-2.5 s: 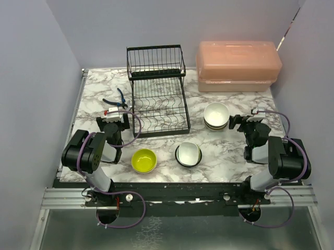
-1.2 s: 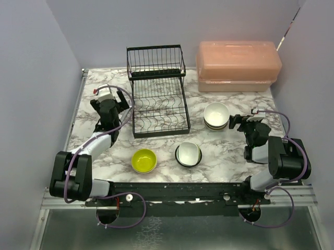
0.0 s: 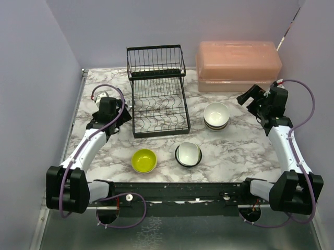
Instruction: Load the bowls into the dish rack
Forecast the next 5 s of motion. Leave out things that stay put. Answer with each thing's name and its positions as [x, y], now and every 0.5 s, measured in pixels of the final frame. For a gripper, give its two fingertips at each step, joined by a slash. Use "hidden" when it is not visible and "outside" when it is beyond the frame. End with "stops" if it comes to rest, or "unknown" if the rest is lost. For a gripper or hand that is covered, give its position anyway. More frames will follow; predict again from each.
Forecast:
black wire dish rack: [158, 92] [158, 92] [159, 92] [164, 93] [167, 94] stops
robot's left gripper: [112, 123]/[128, 115] [130, 131]/[143, 127] [136, 130]/[141, 129] [142, 132]/[143, 132] [145, 133]/[146, 133] [136, 128]/[154, 128] [126, 122]/[145, 119] [129, 134]/[146, 130] [128, 139]/[146, 134] [139, 135]/[156, 130] [165, 126]/[181, 123]
robot's right gripper: [238, 98]/[252, 108] [226, 98]/[238, 104] [211, 102]/[222, 105] [207, 105]/[217, 106] [207, 106]/[217, 107] [207, 106]/[217, 108] [203, 111]/[214, 112] [184, 134]/[197, 130] [184, 133]/[199, 128] [190, 126]/[207, 121] [198, 114]/[214, 114]

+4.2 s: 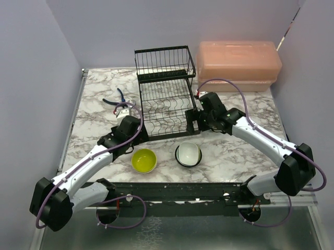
robot's left gripper: [129, 140]/[147, 135] [149, 131]/[165, 126] [178, 122]/[193, 120] [206, 114]/[221, 118] [220, 119]/[228, 123] [222, 121]/[226, 124] [225, 121]/[226, 121] [227, 119]/[227, 119] [225, 118]/[225, 118] [227, 116]/[227, 116] [220, 113]/[230, 114]
robot's right gripper: [188, 129]/[205, 124] [189, 126]/[206, 122] [212, 105]/[227, 109] [232, 119]/[243, 131] [231, 126]/[240, 138] [232, 125]/[242, 137] [232, 124]/[242, 136] [231, 124]/[242, 136] [230, 124]/[240, 135] stops

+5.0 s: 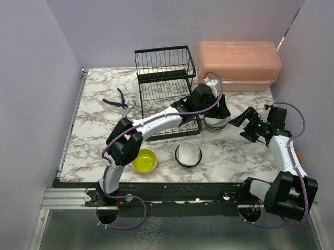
plain white bowl: [217, 115] [216, 114] [216, 114] [216, 114] hidden hidden [176, 110] [178, 108] hidden hidden hidden
robot's left gripper: [220, 113]/[230, 114] [222, 107]/[233, 112] [221, 117]/[228, 121] [225, 121]/[226, 121] [226, 121]/[226, 121] [215, 107]/[215, 107] [185, 105]/[185, 105] [184, 101]/[184, 101] [182, 101]/[182, 101] [179, 100]/[179, 100] [179, 103]/[179, 103]
robot's right gripper: [230, 122]/[240, 133] [231, 125]/[241, 137] [229, 130]/[239, 142] [229, 130]/[239, 142] [229, 130]/[239, 141] [229, 124]/[239, 134] [225, 113]/[237, 118] [187, 124]/[202, 122] [172, 119]/[190, 115] [175, 116]/[191, 112] [173, 120]/[190, 115]

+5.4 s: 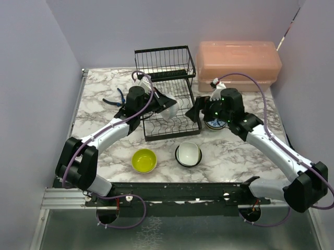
plain white bowl: [169, 107] [177, 109] [185, 113] [193, 118] stops
robot's left gripper: [176, 101]/[176, 101] [192, 107]/[192, 107] [198, 113]/[198, 113] [195, 114]/[195, 114] [194, 112]/[194, 112] [193, 112]/[193, 112] [188, 113]/[188, 113] [189, 113]/[189, 113] [190, 118]/[193, 114] [184, 115]/[192, 110] [163, 114]/[177, 112]
robot's right gripper: [186, 113]/[201, 111] [193, 115]/[206, 115] [196, 116]/[209, 116] [196, 116]/[209, 116] stops

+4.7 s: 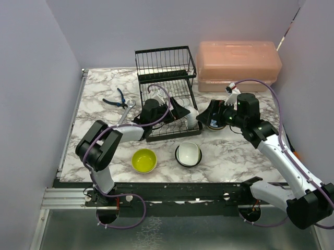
robot's left gripper: [179, 115]/[189, 111] [152, 111]/[169, 111] [144, 119]/[161, 119] [171, 116]/[184, 117] [210, 109]/[222, 112] [222, 117]/[233, 122] [223, 123]/[227, 125] [227, 121]/[227, 121] [227, 120]/[227, 120] [226, 117]/[226, 117] [224, 116]/[226, 116]
robot's right gripper: [198, 117]/[211, 116] [197, 116]/[211, 116] [213, 109]/[226, 114] [225, 121]/[237, 131] [223, 133]/[233, 144] [220, 141]/[229, 153] [219, 143]/[228, 155] [219, 143]/[228, 155] [218, 142]/[227, 154] stops

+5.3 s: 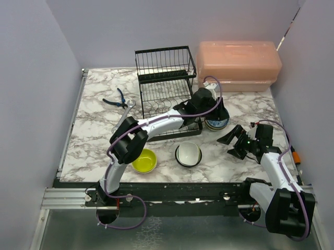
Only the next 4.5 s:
blue patterned bowl: [217, 117] [216, 116] [216, 116] [216, 116] [216, 116] [216, 116] [218, 116] [221, 114] [220, 108] [205, 103]
robot's left gripper: [222, 115]/[228, 116] [223, 107]/[234, 112] [219, 118]/[229, 122] [222, 120]/[229, 124] [227, 122]/[228, 122] [228, 120]/[229, 120] [227, 117]/[227, 117] [227, 110]/[227, 110] [223, 101]/[223, 101] [208, 97]/[208, 97]
robot's right gripper: [219, 140]/[228, 151] [218, 141]/[227, 152] [218, 145]/[227, 156] [218, 145]/[227, 156] [218, 145]/[227, 156] [218, 144]/[227, 155] [219, 139]/[228, 150] [224, 127]/[235, 135] [223, 117]/[237, 122] [202, 112]/[219, 112]

